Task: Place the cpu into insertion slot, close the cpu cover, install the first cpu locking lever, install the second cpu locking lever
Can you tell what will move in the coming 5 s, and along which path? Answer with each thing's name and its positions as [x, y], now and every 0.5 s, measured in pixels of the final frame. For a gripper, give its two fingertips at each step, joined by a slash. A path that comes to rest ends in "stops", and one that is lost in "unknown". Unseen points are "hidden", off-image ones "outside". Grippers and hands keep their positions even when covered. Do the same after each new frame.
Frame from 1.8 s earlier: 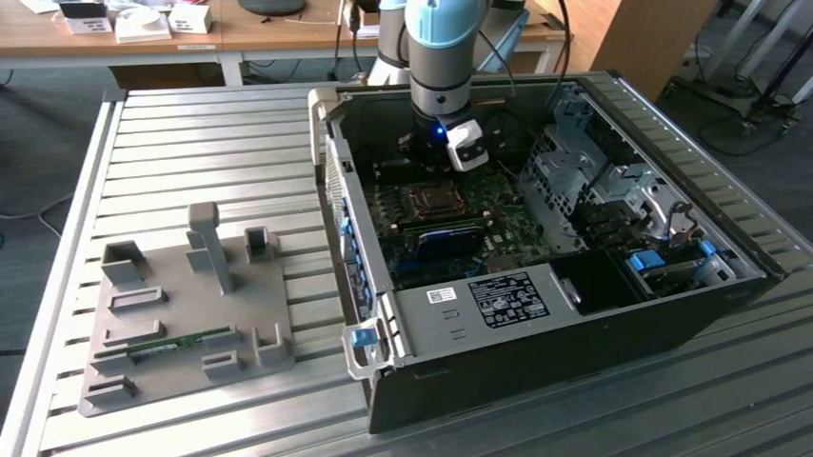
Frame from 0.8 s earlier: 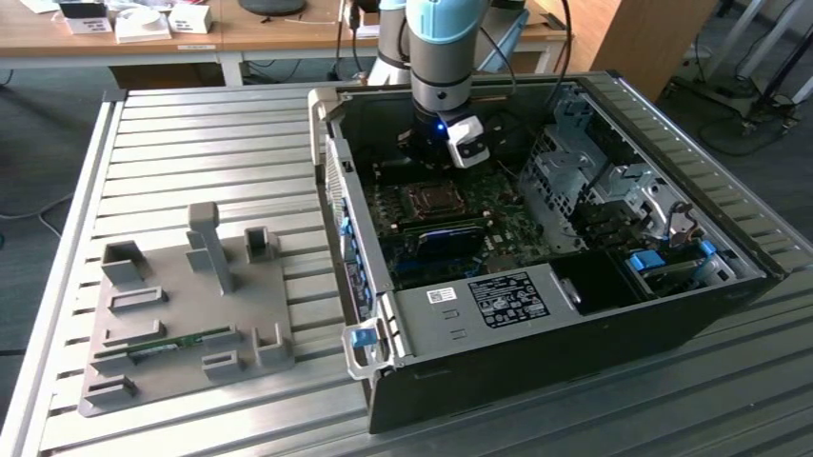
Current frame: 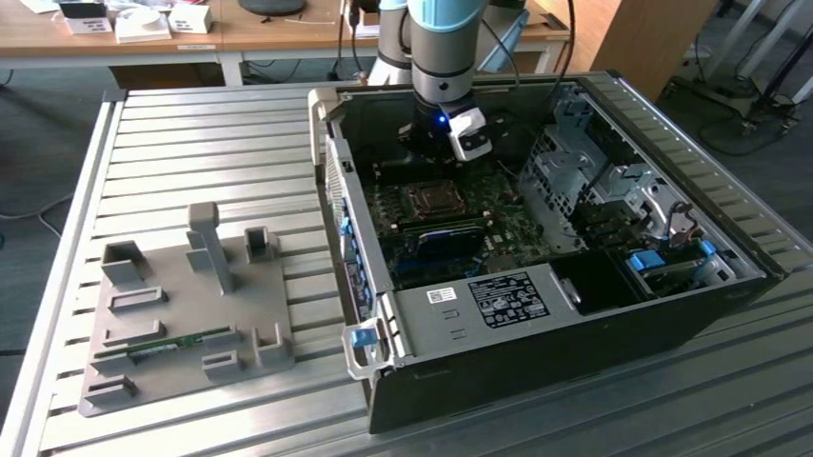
gripper: [441, 167]/[440, 167] [442, 163]/[441, 163] [442, 163]/[441, 163] [442, 170]/[441, 170] [439, 177]/[439, 177] [439, 177]/[439, 177] [439, 178]/[439, 178] [438, 179]/[437, 179] stops

